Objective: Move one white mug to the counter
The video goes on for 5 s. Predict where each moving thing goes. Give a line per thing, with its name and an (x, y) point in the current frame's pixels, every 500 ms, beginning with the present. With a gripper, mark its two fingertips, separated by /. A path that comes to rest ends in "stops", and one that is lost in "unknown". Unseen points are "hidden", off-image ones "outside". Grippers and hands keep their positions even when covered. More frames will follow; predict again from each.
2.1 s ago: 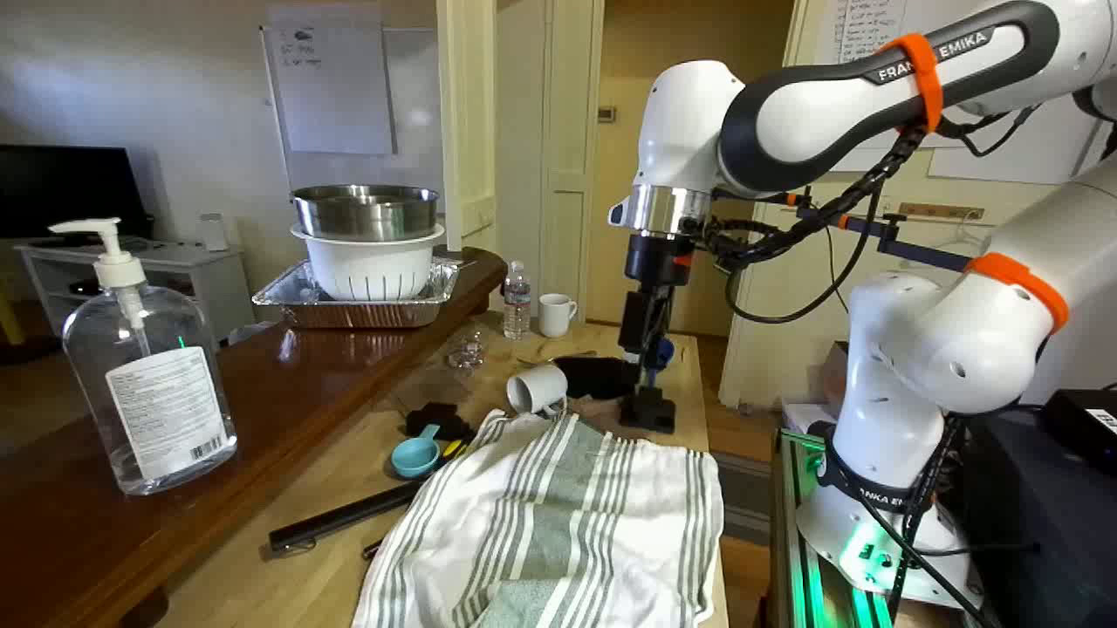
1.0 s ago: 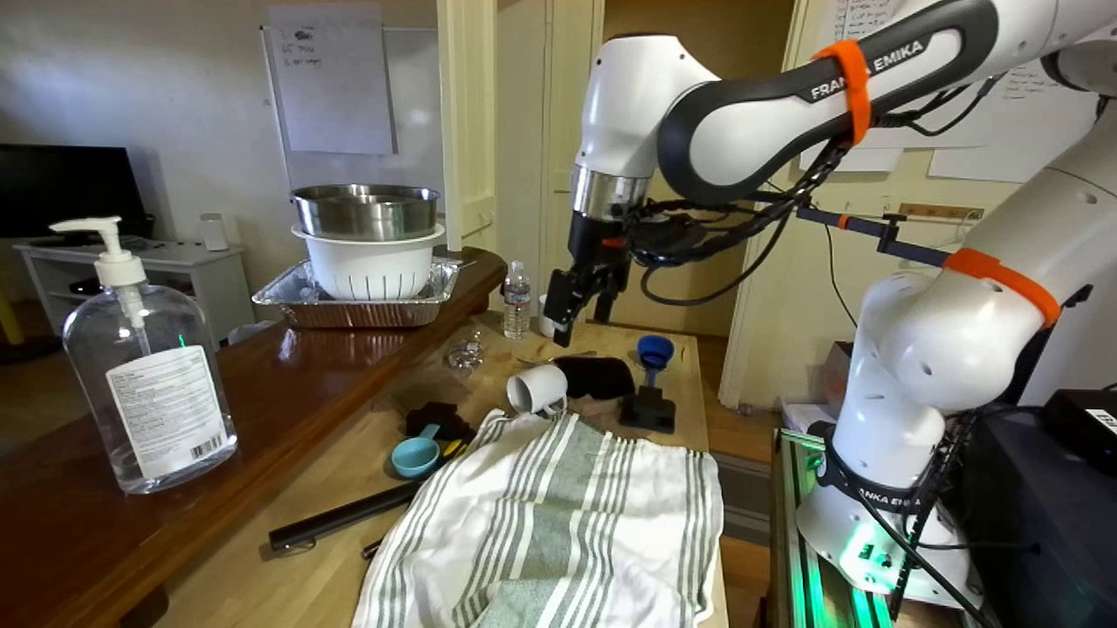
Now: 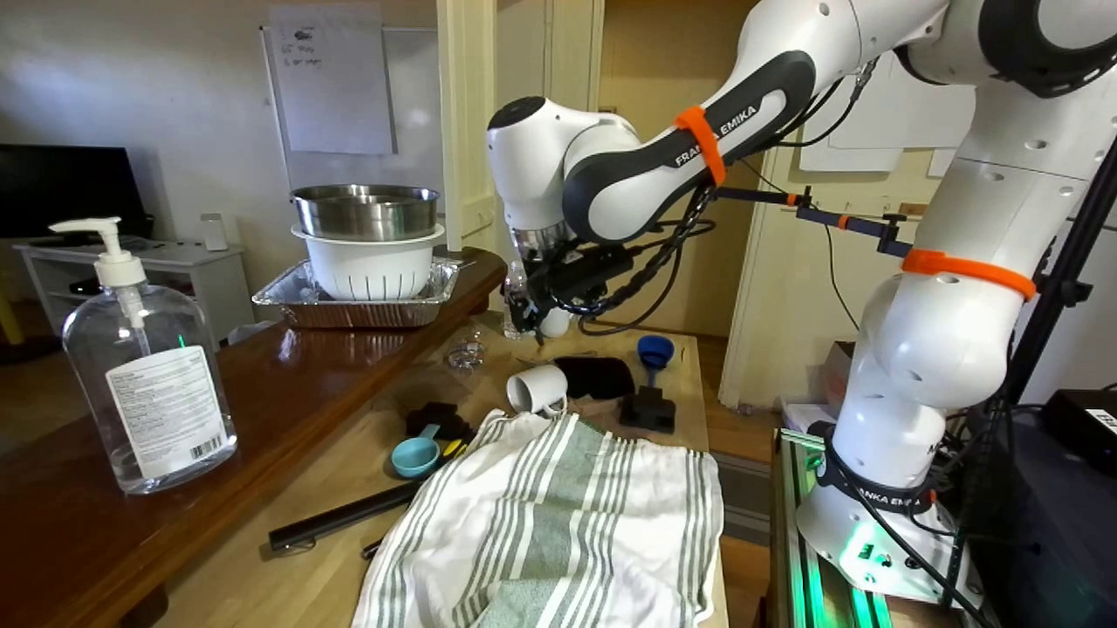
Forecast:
gripper: (588, 317)/(541, 340) (586, 319)/(538, 340) (584, 328)/(540, 346) (577, 338)/(540, 363) (557, 340)/(523, 369) (544, 347)/(511, 377) (545, 349)/(513, 381) (551, 355)/(526, 380) (547, 365)/(540, 372) (548, 362)/(545, 366) (556, 360)/(552, 363)

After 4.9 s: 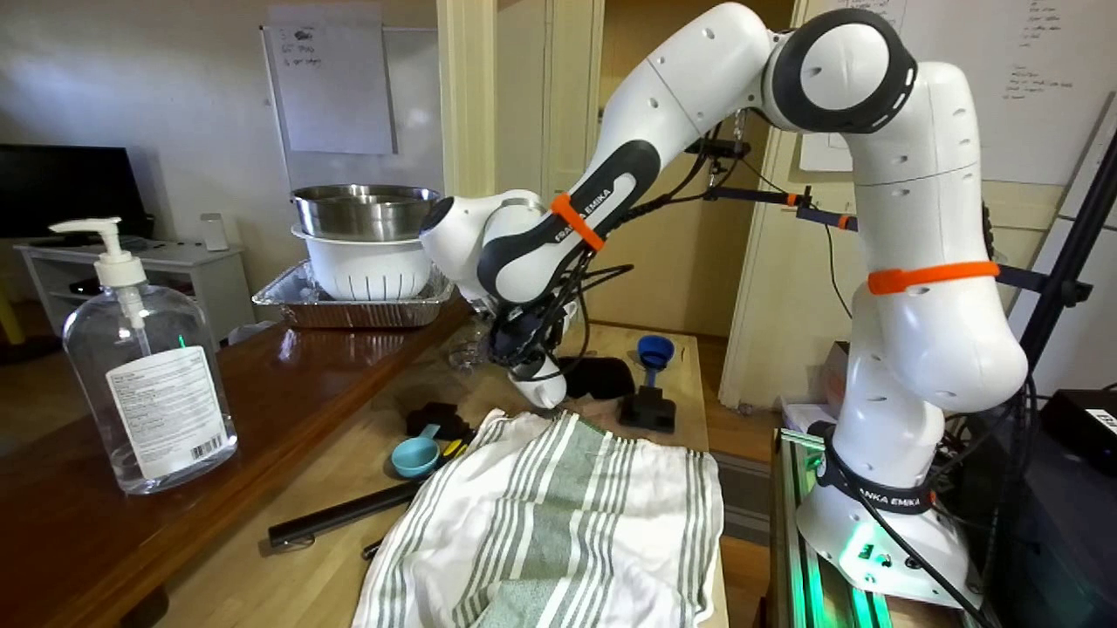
white mug: (539, 380) (546, 352) (542, 328) (544, 266) (559, 213) (553, 206) (540, 201) (529, 214) (505, 221) (490, 229) (485, 238)
gripper: (554, 362)/(550, 364) (567, 340)/(562, 341) (562, 326)/(557, 326) (570, 257)/(565, 256) (582, 215)/(578, 214) (582, 196)/(577, 195) (565, 203)/(560, 202) (556, 210)/(552, 209) (525, 219)/(521, 219) (505, 227)/(501, 227) (502, 231)/(498, 230)

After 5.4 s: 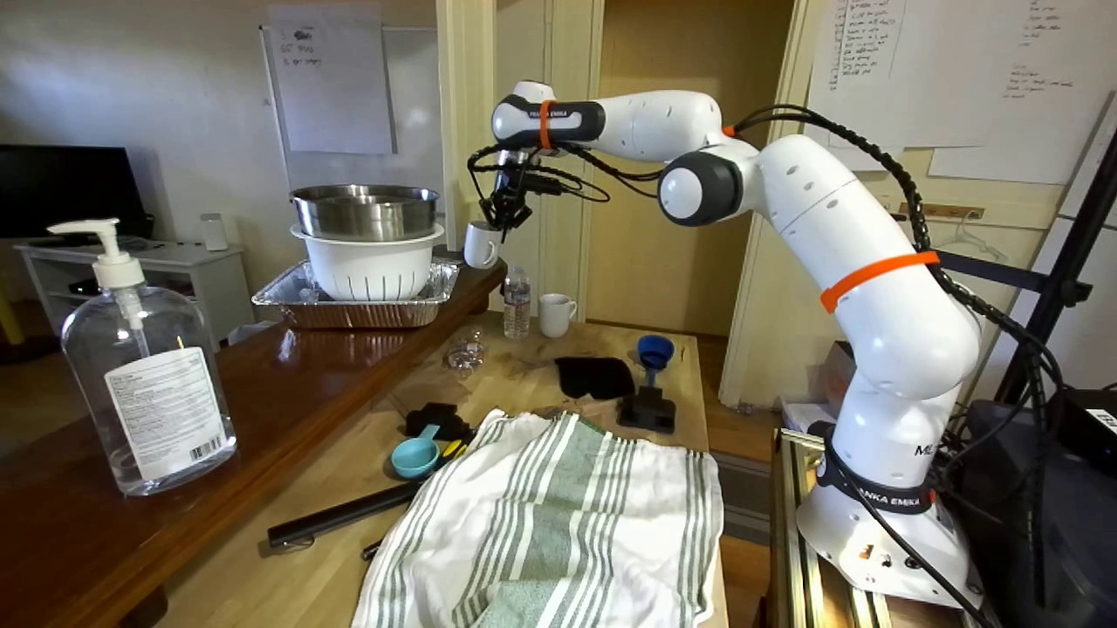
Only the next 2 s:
gripper: (501, 242)/(498, 242) (488, 253)/(484, 253) (485, 251)/(475, 250) (490, 243)/(464, 240) (499, 188)/(465, 181)

